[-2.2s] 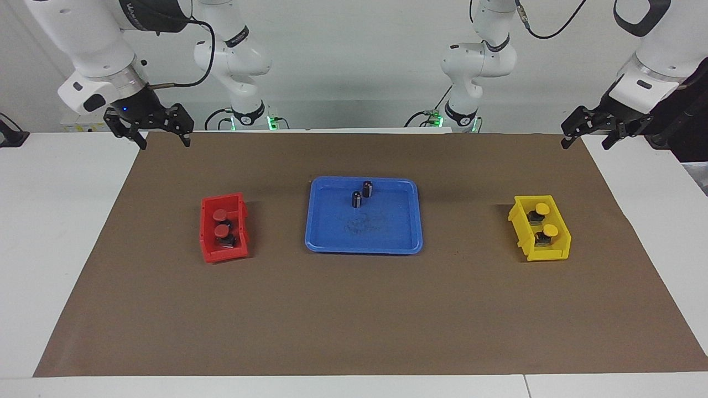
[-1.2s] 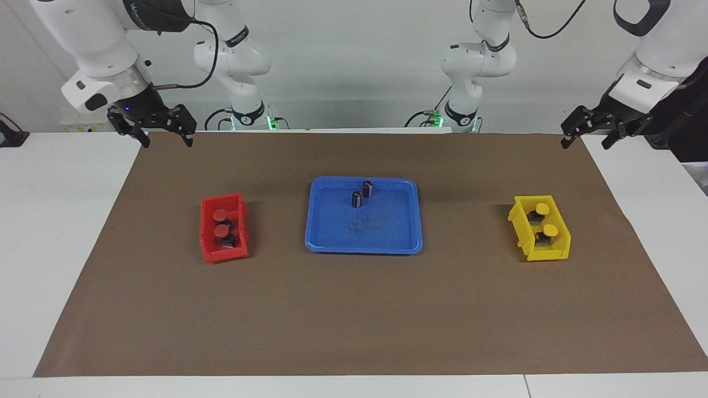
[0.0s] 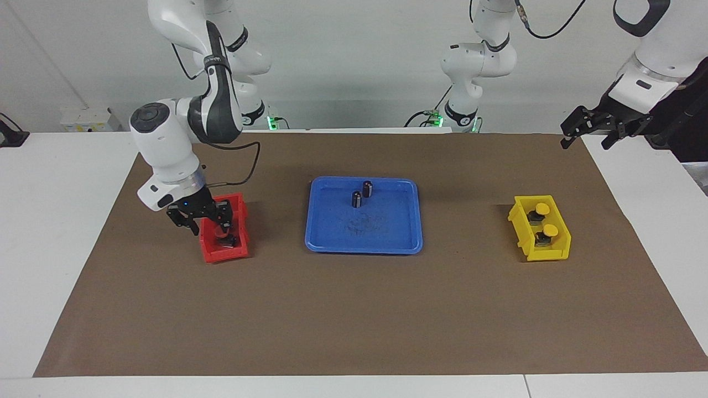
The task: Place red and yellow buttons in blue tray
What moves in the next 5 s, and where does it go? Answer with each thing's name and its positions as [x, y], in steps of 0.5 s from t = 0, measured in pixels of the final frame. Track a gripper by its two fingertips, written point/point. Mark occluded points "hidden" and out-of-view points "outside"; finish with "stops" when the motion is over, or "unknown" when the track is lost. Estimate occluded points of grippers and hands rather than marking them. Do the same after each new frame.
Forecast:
red push button: [223, 235] [223, 235] [223, 235] [223, 235] [241, 230] [309, 222] [351, 220] stops
yellow push button: [547, 234] [547, 234] [547, 234] [547, 234] [547, 234] [547, 234] [547, 234] [547, 234] [547, 234] [546, 227] [509, 221]
robot's left gripper: [566, 145]/[604, 146] [551, 146]/[590, 147] [558, 146]/[595, 146] [557, 146]/[594, 145] [562, 169]/[597, 167] [545, 217]/[565, 215] [546, 230]/[565, 228] [542, 238]/[561, 235] [544, 237]/[563, 235] [546, 235]/[559, 233] [497, 222]/[511, 219]
robot's right gripper: [197, 233]/[224, 231] [211, 237]/[235, 234] [213, 236]/[236, 234] [218, 235]/[232, 234] [218, 228]/[232, 227] [315, 220]/[329, 221] [353, 218]/[366, 219] [341, 220]/[365, 223] [236, 207]/[272, 208] [196, 210]/[225, 208] [206, 217]/[229, 216]

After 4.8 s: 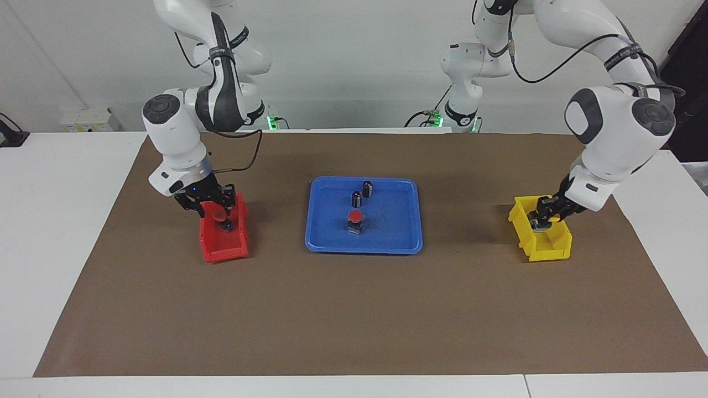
red push button: [222, 220] [222, 220] [220, 219] [215, 215] [265, 216] [325, 219] [331, 220] stops
yellow push button: [544, 222] [437, 220] [386, 223] stops
yellow push button: [539, 213] [539, 213] [539, 213] [539, 213] [539, 213] [539, 213] [539, 213] [539, 213] [539, 213] [534, 208] [526, 200]
robot's left gripper: [538, 222]/[553, 220] [415, 221]/[428, 218] [380, 225]/[392, 223] [379, 222]/[405, 217] [476, 209]/[507, 205] [542, 216]/[560, 213] [536, 211]/[552, 210] [537, 213]/[553, 211] [535, 213]/[552, 211] [540, 215]/[552, 213] [533, 201]/[546, 198]
robot's right gripper: [204, 216]/[228, 214] [207, 218]/[229, 216] [215, 219]/[228, 218] [207, 213]/[221, 212] [262, 214]/[276, 214] [319, 218]/[332, 219] [325, 219]/[337, 220] [290, 217]/[321, 221] [202, 156]/[240, 161] [168, 147]/[207, 152] [167, 151]/[205, 156]

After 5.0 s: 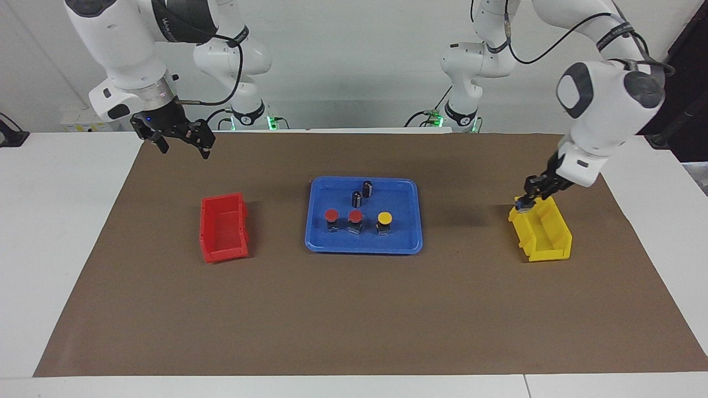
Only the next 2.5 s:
yellow push button: [528, 200] [427, 211] [409, 219] stops
robot's left gripper: [534, 201]/[547, 198] [421, 211]/[434, 209] [404, 218]/[417, 217] [403, 222]/[418, 219] [416, 210]/[446, 205] [495, 193]/[528, 187]

